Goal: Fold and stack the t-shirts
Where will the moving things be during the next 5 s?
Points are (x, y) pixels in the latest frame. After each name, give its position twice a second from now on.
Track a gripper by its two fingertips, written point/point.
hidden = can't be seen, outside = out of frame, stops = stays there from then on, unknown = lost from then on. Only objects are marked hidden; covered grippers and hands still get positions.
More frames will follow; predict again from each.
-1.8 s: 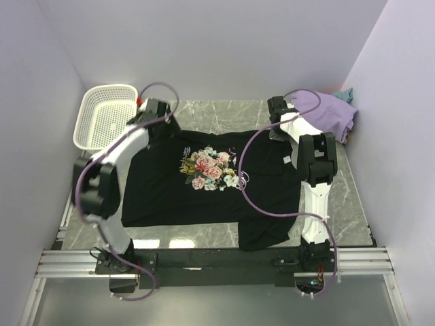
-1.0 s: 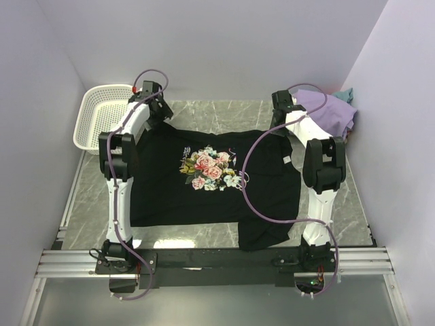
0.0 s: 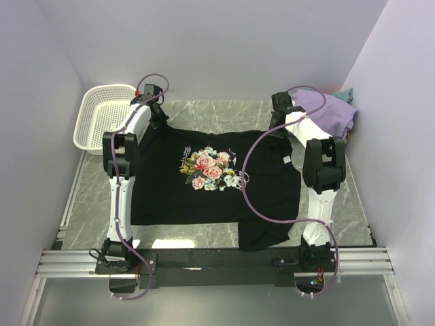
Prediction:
robot's left gripper: (165, 127)/(165, 127) (161, 130)/(161, 130) (158, 161)/(160, 160) (151, 146)/(170, 135) (151, 168)/(169, 158) (139, 174)/(156, 161) (141, 171)/(154, 160) (145, 157)/(145, 157) (140, 154)/(140, 154) (133, 148)/(133, 148) (127, 148)/(127, 148)
robot's right gripper: (275, 138)/(275, 138) (275, 141)/(275, 141) (267, 162)/(267, 162) (266, 161)/(266, 161) (266, 160)/(266, 160) (265, 161)/(265, 161) (264, 161)/(264, 161) (270, 161)/(271, 161) (275, 158)/(275, 158) (279, 148)/(279, 148) (292, 139)/(292, 139)

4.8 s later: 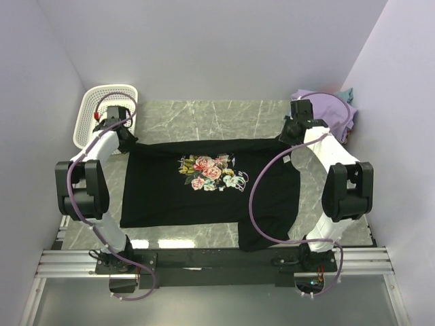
robot's left gripper: (131, 148)/(131, 148) (127, 146)/(127, 146) (128, 150)/(128, 150) (128, 154)/(128, 153) (131, 164)/(132, 163) (130, 139)/(132, 137) (133, 162)/(135, 160) (132, 163)/(135, 161) (126, 170)/(142, 156) (150, 145)/(164, 132) (158, 155)/(171, 142)
robot's right gripper: (284, 142)/(284, 142) (294, 133)/(294, 133) (292, 142)/(292, 142) (291, 146)/(291, 146) (288, 160)/(288, 160) (290, 135)/(290, 135) (289, 153)/(289, 153) (290, 161)/(290, 161) (290, 158)/(300, 162) (276, 143)/(285, 147) (273, 150)/(281, 155)

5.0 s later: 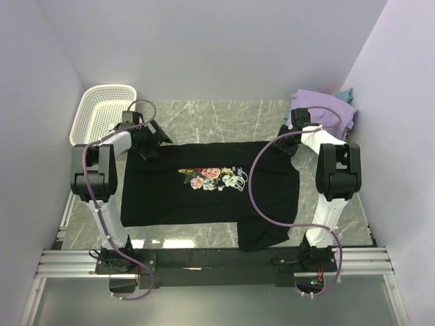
black floral t-shirt: (213, 187) (211, 186) (211, 186) (211, 187) (211, 187) (211, 187) (212, 186) (218, 175) stops
robot's left gripper: (158, 155)/(171, 142) (151, 151)/(166, 140) (152, 151)/(168, 140) (151, 172)/(167, 159) (142, 179)/(159, 166) (151, 160)/(169, 148) (158, 169)/(175, 158) (165, 153)/(181, 142) (159, 164)/(177, 153) (151, 194)/(167, 178) (138, 215)/(151, 194)
robot's right gripper: (273, 150)/(281, 155) (279, 149)/(288, 154) (264, 144)/(274, 147) (258, 160)/(268, 164) (266, 165)/(276, 169) (269, 161)/(281, 165) (264, 172)/(274, 176) (259, 155)/(270, 159) (269, 144)/(281, 148) (273, 187)/(286, 194) (272, 215)/(285, 225)

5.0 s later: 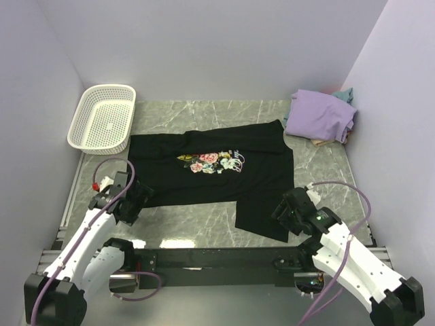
black floral t-shirt: (218, 173) (218, 173) (218, 173) (218, 173) (218, 173) (218, 173) (216, 171) (215, 169) (214, 168) stops
robot's left gripper: (137, 216)/(150, 195) (133, 211)/(148, 192) (137, 207)/(155, 190) (141, 202)/(159, 187) (141, 202)/(161, 188) (143, 201)/(162, 187) (143, 200)/(162, 185) (147, 217)/(162, 200) (145, 211)/(157, 193) (153, 200)/(153, 200) (151, 199)/(151, 199)
robot's right gripper: (272, 216)/(285, 225) (272, 223)/(286, 232) (277, 220)/(294, 231) (276, 222)/(294, 233) (273, 229)/(289, 241) (277, 233)/(279, 234) (267, 209)/(267, 209) (274, 198)/(274, 198) (276, 186)/(276, 186) (276, 182)/(276, 182) (285, 180)/(285, 180)

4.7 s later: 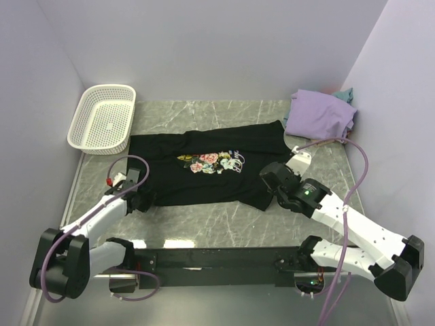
black floral t-shirt: (213, 167) (212, 164) (211, 160) (211, 156) (210, 154) stops
robot's left gripper: (153, 201)/(153, 201) (152, 190)/(152, 190) (156, 182)/(156, 181) (154, 165)/(155, 164) (150, 166)/(155, 162) (141, 160)/(159, 149) (141, 165)/(159, 153) (141, 162)/(159, 151) (138, 156)/(155, 145) (135, 140)/(152, 127) (140, 147)/(157, 135)
robot's right gripper: (278, 182)/(278, 182) (289, 176)/(289, 176) (289, 160)/(289, 160) (285, 145)/(285, 145) (279, 138)/(282, 139) (275, 134)/(286, 138) (271, 143)/(282, 146) (260, 150)/(271, 153) (253, 153)/(263, 156) (249, 145)/(259, 148) (246, 164)/(256, 167)

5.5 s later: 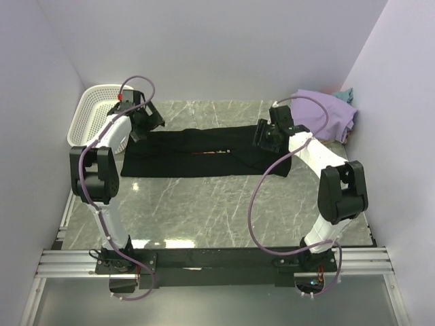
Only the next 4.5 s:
black floral t-shirt: (207, 152) (207, 152) (207, 152) (207, 152) (207, 152) (207, 152) (208, 154) (216, 164) (223, 173) (222, 184)
robot's left gripper: (147, 138)/(164, 125) (146, 152)/(164, 141) (142, 163)/(161, 152) (142, 158)/(160, 148) (142, 157)/(160, 146) (147, 134)/(165, 123) (153, 150)/(170, 139) (164, 163)/(183, 153) (193, 196)/(213, 187) (197, 220)/(220, 215)
robot's right gripper: (251, 145)/(263, 148) (250, 149)/(261, 152) (249, 152)/(260, 155) (249, 153)/(260, 156) (250, 154)/(261, 157) (254, 145)/(266, 148) (254, 147)/(266, 151) (252, 135)/(263, 139) (238, 128)/(249, 131) (228, 125)/(238, 129)

